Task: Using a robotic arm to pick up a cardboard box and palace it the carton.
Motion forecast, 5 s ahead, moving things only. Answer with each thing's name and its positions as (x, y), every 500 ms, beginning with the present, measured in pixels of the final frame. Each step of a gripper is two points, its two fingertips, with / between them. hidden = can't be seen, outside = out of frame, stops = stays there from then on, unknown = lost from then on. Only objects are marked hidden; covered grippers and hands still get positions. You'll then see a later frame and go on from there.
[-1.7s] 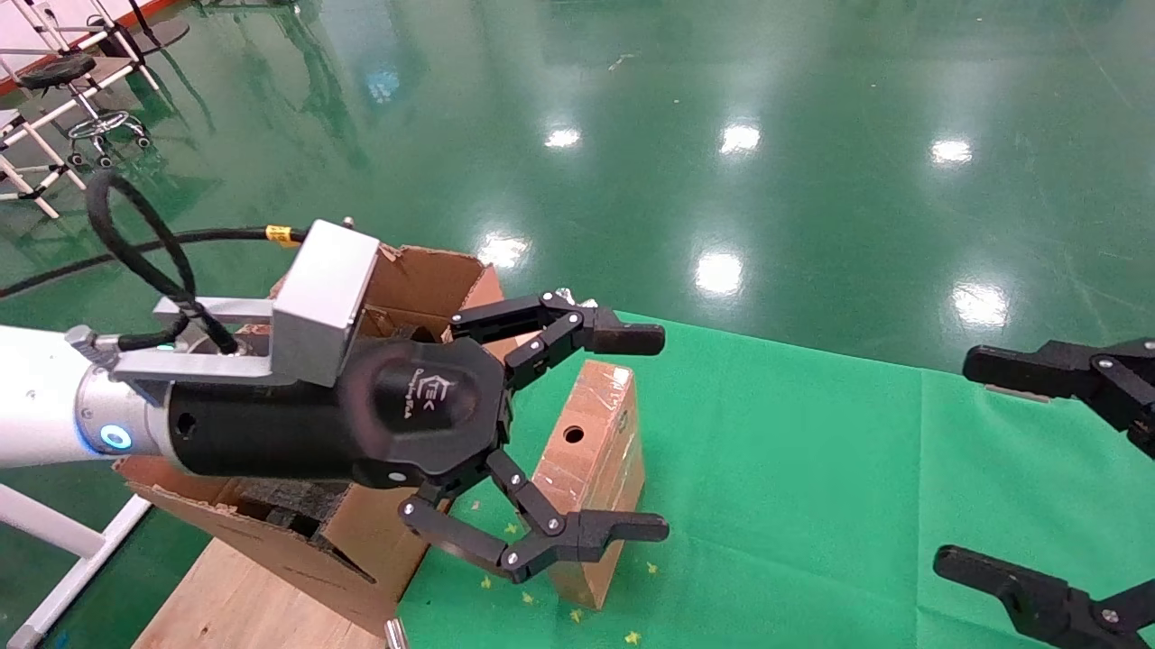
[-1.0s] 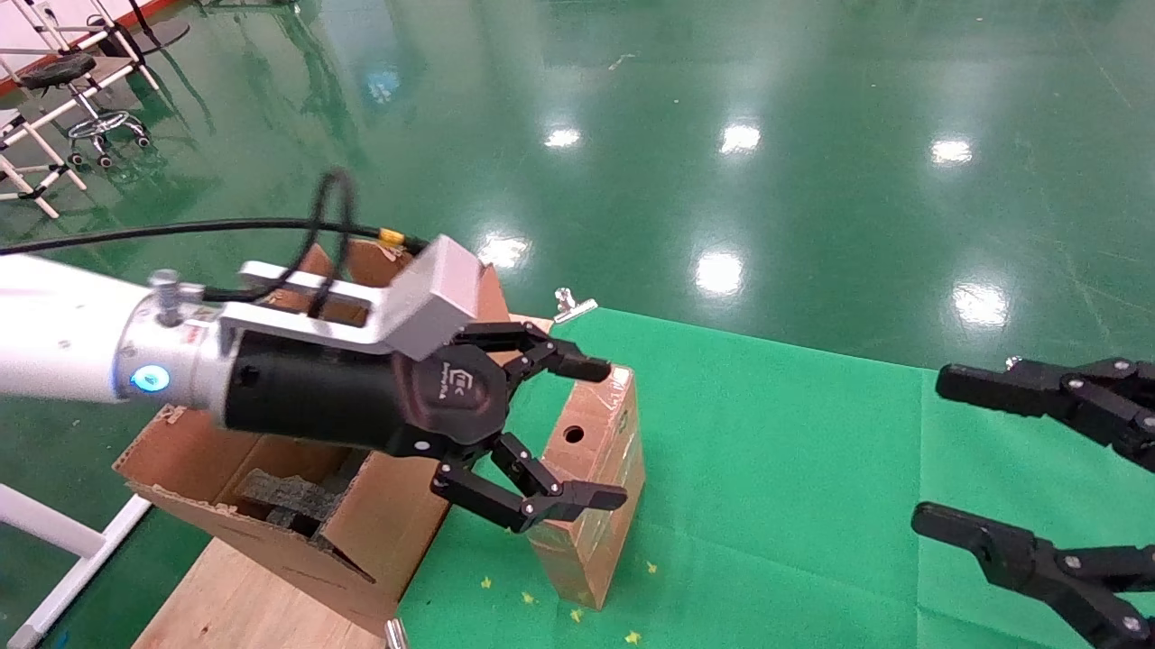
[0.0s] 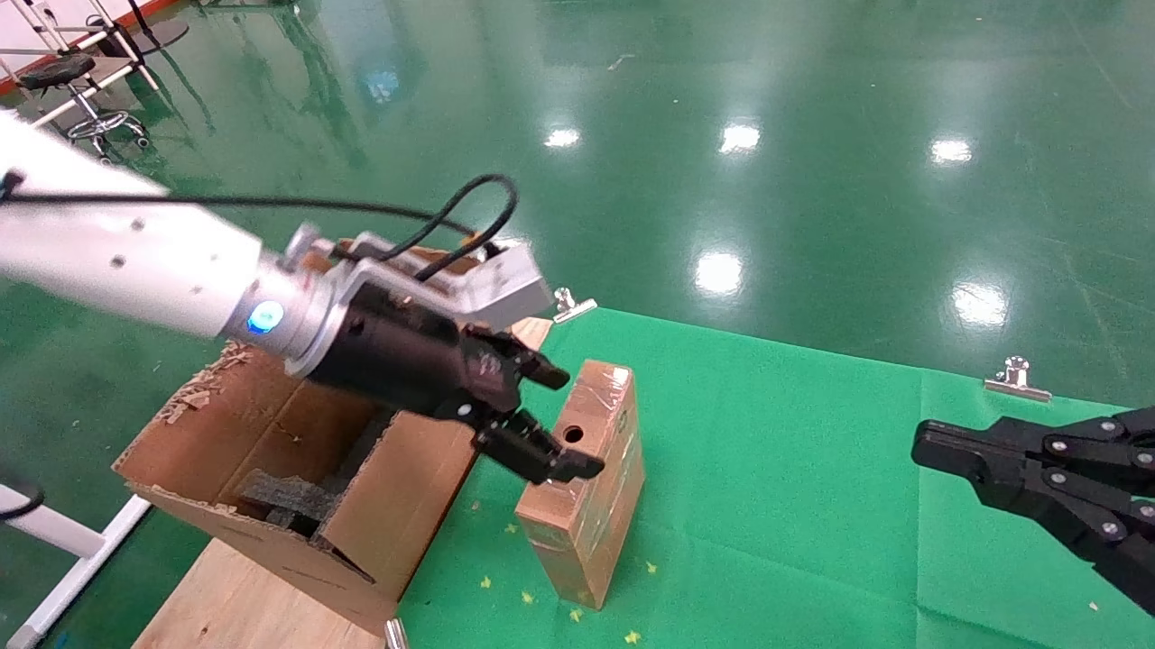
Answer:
small taped cardboard box: (583, 481) (583, 481) (583, 481) (582, 481) (577, 481) (583, 487) (605, 368) (471, 343) (338, 319) (234, 311) (249, 370)
robot's left gripper: (598, 466)/(578, 391) (613, 447)/(574, 390) (611, 481)/(568, 425) (606, 493)/(564, 436) (605, 489)/(570, 442) (602, 476)/(583, 450) (589, 322)/(580, 313) (402, 120)/(393, 114) (246, 206)/(237, 201) (219, 296)/(211, 292) (217, 330)/(209, 327)
robot's right gripper: (1090, 505)/(1092, 489) (1090, 502)/(1091, 492) (1090, 502)/(1091, 492) (1090, 510)/(1094, 483) (1099, 550)/(1111, 454) (1129, 603)/(1145, 429) (1146, 624)/outside stops

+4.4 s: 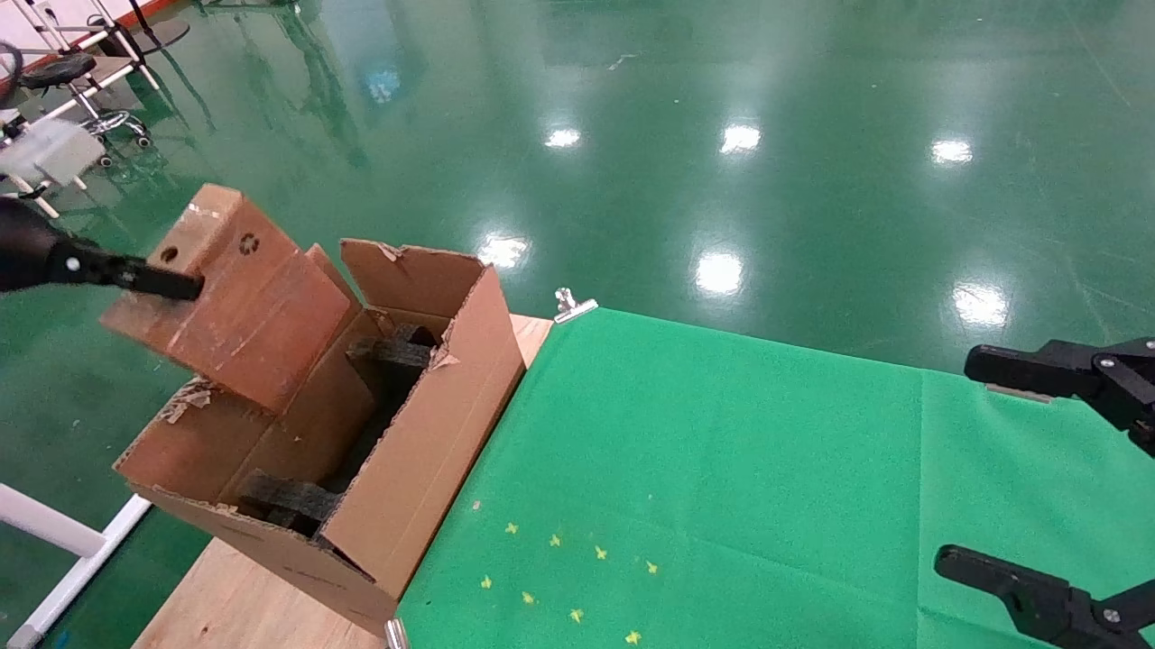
small taped cardboard box: (231, 299) (246, 358) (258, 378) (269, 389) (280, 400) (296, 411) (305, 418) (319, 430) (342, 452) (350, 460) (356, 467)
robot's left gripper: (219, 282)/(211, 278) (220, 329)/(211, 325) (216, 331)/(207, 328) (236, 352)/(229, 350) (265, 377)/(257, 375) (295, 394)/(288, 392) (302, 399)/(297, 398) (303, 395)/(289, 391) (310, 373)/(277, 364) (364, 279)/(320, 273) (443, 215)/(410, 219)

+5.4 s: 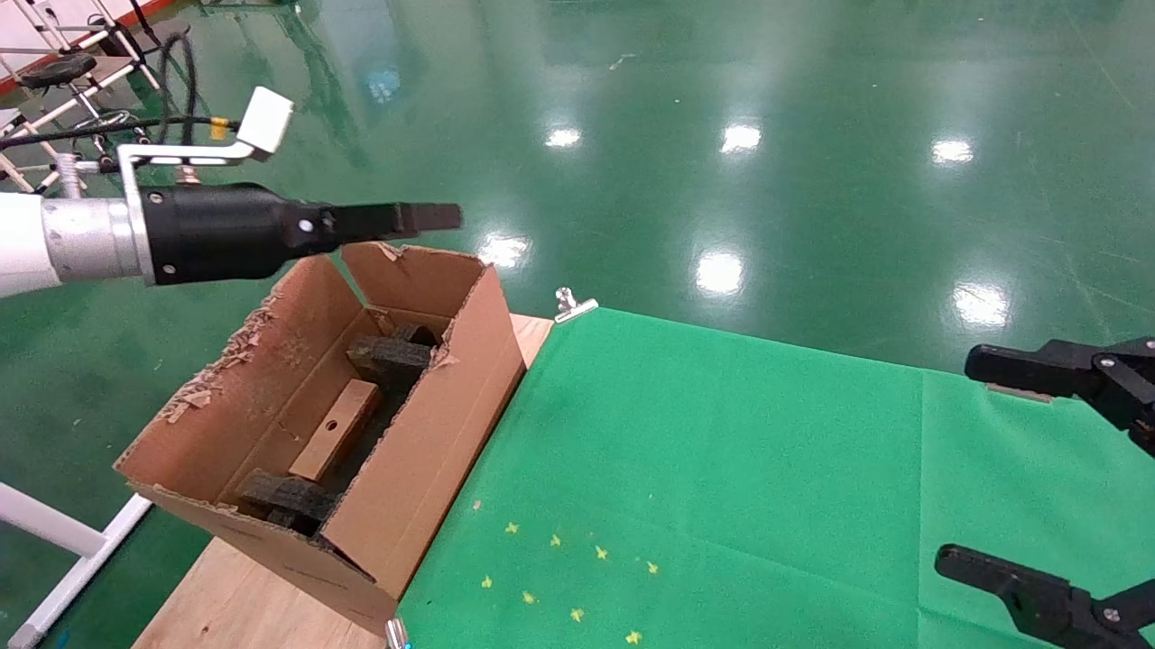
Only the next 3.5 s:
robot's left gripper: (460, 218)/(428, 217) (514, 241)/(484, 218) (568, 290)/(544, 236) (619, 378)/(605, 281) (658, 514)/(658, 357) (659, 528)/(661, 364) (658, 517)/(658, 358) (657, 514)/(658, 356)

